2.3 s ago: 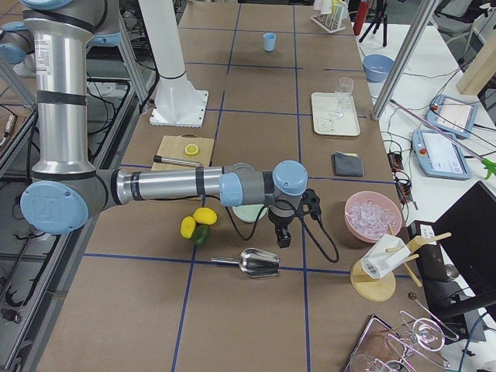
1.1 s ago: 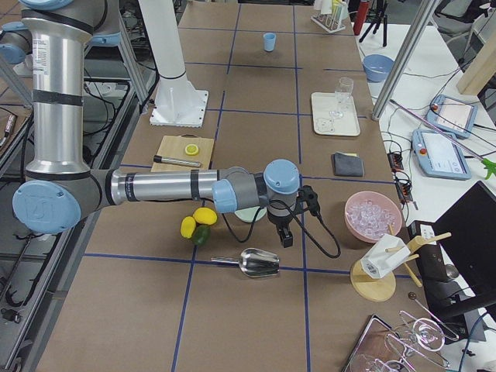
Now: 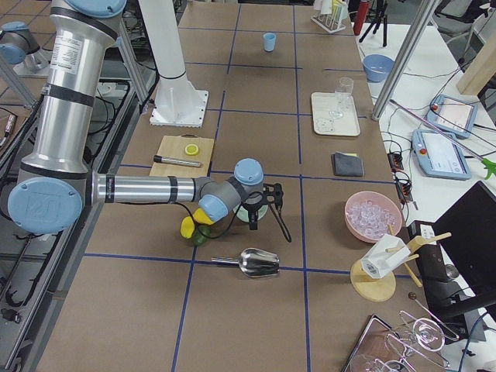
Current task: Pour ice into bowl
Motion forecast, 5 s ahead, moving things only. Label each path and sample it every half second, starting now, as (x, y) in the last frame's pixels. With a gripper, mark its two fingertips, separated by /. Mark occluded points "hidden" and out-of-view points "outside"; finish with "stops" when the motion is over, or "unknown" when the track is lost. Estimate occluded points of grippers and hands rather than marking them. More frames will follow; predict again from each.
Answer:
pale green bowl: (250, 209) (250, 209) (253, 203) (262, 184) (269, 146) (274, 95) (270, 89) (266, 88) stops
robot's left gripper: outside outside outside outside outside outside/(293, 3) (299, 6)/(293, 12) (282, 18)/(278, 25) (268, 25)/(266, 32) (263, 26)/(262, 33) (264, 28)/(262, 36)
robot's right gripper: (254, 205)/(255, 226) (250, 208)/(250, 227) (249, 222)/(248, 227) (260, 200)/(260, 201) (277, 137)/(277, 138) (271, 100)/(271, 101) (267, 94)/(267, 95) (263, 96)/(263, 96) (263, 90)/(261, 95) (271, 79)/(265, 93) (277, 78)/(271, 92)

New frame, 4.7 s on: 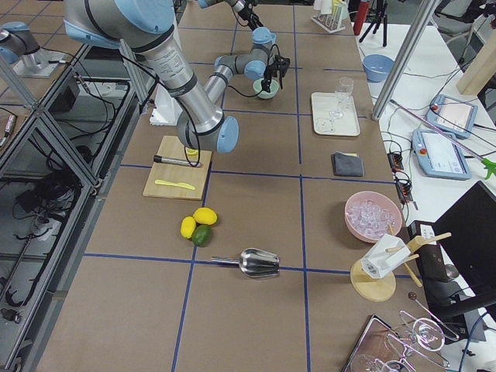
robot's left gripper: (263, 27)/(262, 34) (265, 31)/(264, 39) (267, 35)/(267, 43) (269, 39)/(269, 47) (271, 38)/(271, 47) (274, 38)/(275, 47) (276, 39)/(276, 47) (280, 37)/(279, 43) (284, 41)/(280, 50) (280, 52)/(275, 63) (277, 61)/(272, 73)
robot's right gripper: (275, 78)/(269, 92) (277, 78)/(271, 93) (276, 80)/(270, 95) (275, 79)/(269, 94) (275, 79)/(268, 94) (274, 78)/(268, 94) (274, 77)/(268, 92) (274, 76)/(268, 92) (280, 77)/(274, 95) (287, 84)/(280, 102) (291, 94)/(283, 111)

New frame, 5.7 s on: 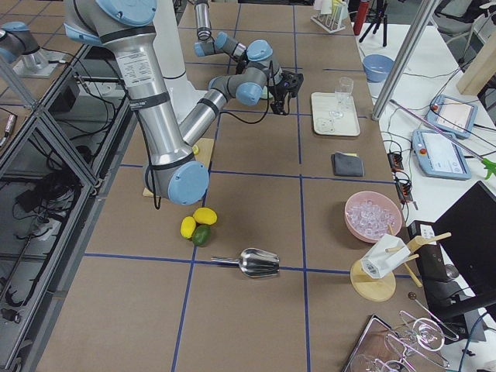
light blue cup: hidden hidden hidden hidden hidden (271, 46) (271, 40) (271, 35) (270, 33) (270, 35) (269, 38)
robot's left gripper: (276, 69)/(271, 76) (276, 70)/(272, 75) (275, 70)/(271, 74) (276, 68)/(271, 74) (277, 62)/(270, 71) (276, 49)/(272, 59) (278, 39)/(276, 49) (276, 35)/(275, 42) (276, 34)/(275, 41) (275, 37)/(274, 44) (274, 40)/(273, 46)

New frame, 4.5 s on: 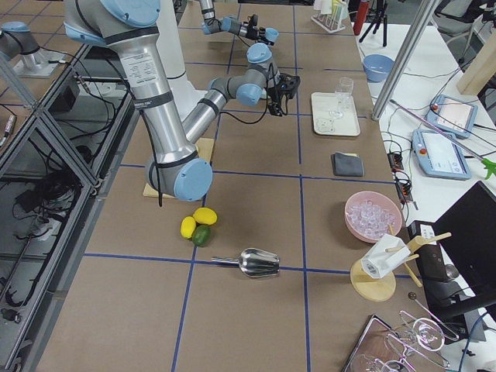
robot's left gripper: (275, 38)/(274, 44) (274, 40)/(273, 46) (273, 39)/(272, 47) (272, 40)/(270, 48) (265, 37)/(261, 46) (256, 35)/(247, 42) (267, 23)/(258, 31) (295, 10)/(287, 19) (306, 5)/(301, 15) stops
robot's right gripper: (289, 99)/(281, 115) (288, 98)/(281, 115) (289, 96)/(281, 113) (289, 95)/(281, 112) (288, 95)/(280, 112) (285, 92)/(278, 110) (278, 80)/(270, 96) (265, 80)/(257, 93) (261, 87)/(253, 99) (262, 90)/(255, 100) (262, 93)/(258, 101)

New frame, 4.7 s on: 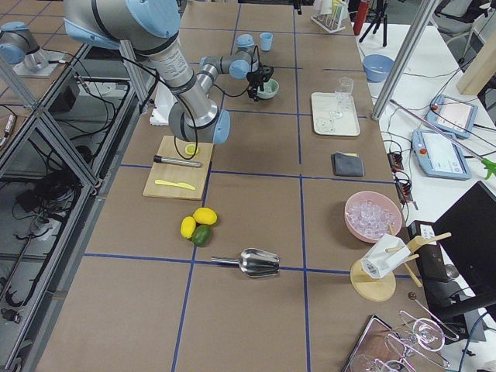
pale green bowl: (266, 88) (267, 87) (268, 87) (268, 101) (265, 134) (262, 167) (260, 184) (260, 187) (261, 188) hidden hidden
robot's left gripper: (305, 6)/(300, 14) (303, 4)/(298, 13) (300, 5)/(295, 14) (298, 6)/(293, 14) (297, 6)/(292, 15) (297, 6)/(292, 15) (297, 7)/(292, 15) (297, 7)/(292, 15) (297, 7)/(292, 15) (297, 7)/(292, 15) (297, 1)/(293, 8)
robot's right gripper: (262, 92)/(256, 101) (262, 95)/(259, 99) (265, 92)/(264, 92) (260, 113)/(260, 113) (262, 152)/(262, 153) (261, 186)/(261, 187) (259, 197)/(259, 198) (260, 199)/(260, 200) (258, 196)/(258, 200) (264, 184)/(262, 202) (273, 199)/(273, 223)

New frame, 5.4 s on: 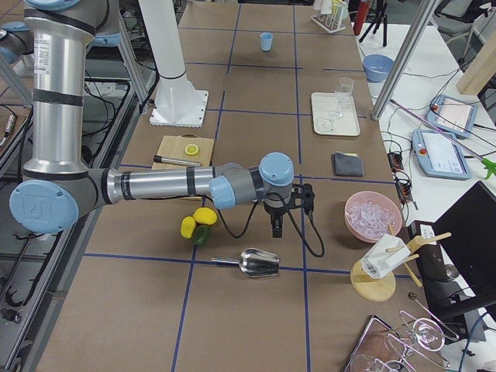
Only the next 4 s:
robot's right gripper: (278, 212)/(279, 238) (279, 213)/(280, 239) (279, 211)/(280, 237) (279, 206)/(281, 232) (279, 198)/(283, 223) (273, 209)/(278, 233) (270, 218)/(274, 241) (269, 219)/(273, 242) (268, 214)/(272, 238)

